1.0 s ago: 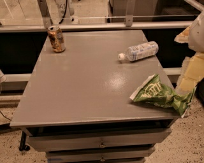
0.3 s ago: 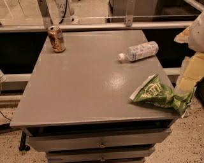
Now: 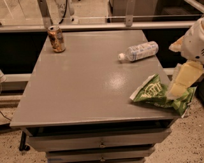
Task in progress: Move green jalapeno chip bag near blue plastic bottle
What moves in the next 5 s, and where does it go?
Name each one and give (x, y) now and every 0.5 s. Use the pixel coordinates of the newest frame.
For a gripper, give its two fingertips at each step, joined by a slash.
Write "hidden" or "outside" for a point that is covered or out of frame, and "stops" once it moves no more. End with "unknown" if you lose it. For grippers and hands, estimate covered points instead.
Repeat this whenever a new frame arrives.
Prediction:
green jalapeno chip bag: (163, 95) (163, 95) (163, 95) (166, 99) (164, 101) (161, 99) (157, 91) (151, 81) (144, 67) (140, 62) (136, 60)
robot gripper with yellow padded fingers: (171, 97)/(170, 48) (161, 106)/(162, 62) (155, 112)/(158, 72) (151, 106)/(153, 83) (149, 97)/(148, 86) (147, 87)/(145, 83) (145, 78)/(143, 75) (143, 67)/(141, 64) (138, 54)/(137, 51) (135, 48)/(133, 45) (132, 47)/(130, 44)

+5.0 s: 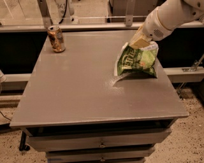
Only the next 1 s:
robot gripper with yellow padded fingers: (132, 47)/(130, 44) (130, 57)/(133, 36) (134, 65)/(140, 26)

